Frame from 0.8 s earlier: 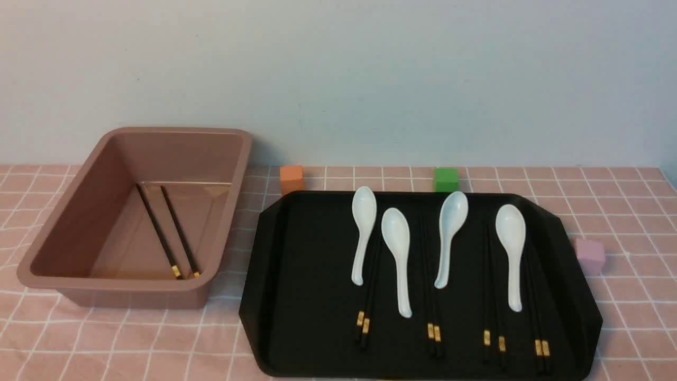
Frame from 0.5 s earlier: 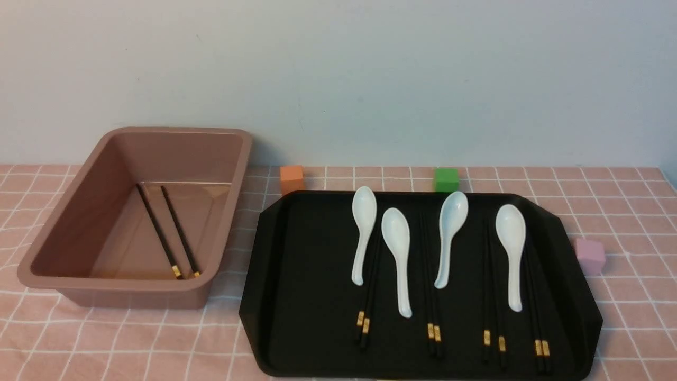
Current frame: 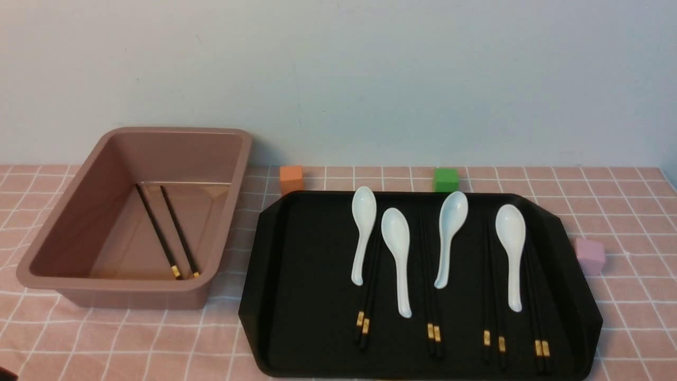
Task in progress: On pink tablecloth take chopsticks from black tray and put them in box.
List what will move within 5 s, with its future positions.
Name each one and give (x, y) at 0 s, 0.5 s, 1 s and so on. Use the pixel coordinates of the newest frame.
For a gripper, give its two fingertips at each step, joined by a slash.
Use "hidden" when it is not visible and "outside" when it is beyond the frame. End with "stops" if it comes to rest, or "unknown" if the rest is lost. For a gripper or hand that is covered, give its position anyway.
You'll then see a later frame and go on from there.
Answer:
pair of black chopsticks with gold bands: (370, 282) (370, 282) (370, 282) (370, 282) (370, 281) (370, 280) (369, 278) (369, 269) (222, 189) (144, 195) (157, 224)
white ceramic spoon: (398, 252) (398, 252) (398, 252) (398, 252) (398, 252) (399, 252) (400, 253) (417, 255) stops
bluish-white ceramic spoon: (450, 232) (450, 232) (450, 232) (450, 232) (450, 232) (450, 232) (450, 232) (463, 234) stops
robot's left gripper: outside (7, 334)/(10, 331) (213, 329)/(216, 329) (368, 335)/(368, 335) (362, 320)/(390, 330) (351, 310)/(379, 320) (357, 312)/(375, 319) (352, 307)/(363, 310) (237, 219)/(251, 221) (124, 234)/(137, 233) (102, 244)/(136, 245)

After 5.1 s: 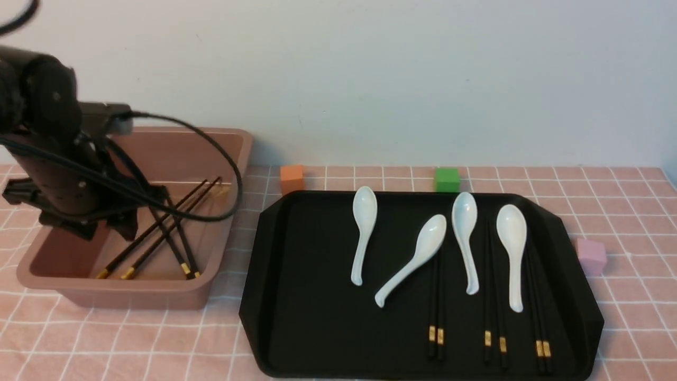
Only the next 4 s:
robot's left gripper: (97, 233)/(134, 233) (53, 149)/(53, 149) (47, 295)/(47, 295) (59, 335)/(59, 335) outside outside stops

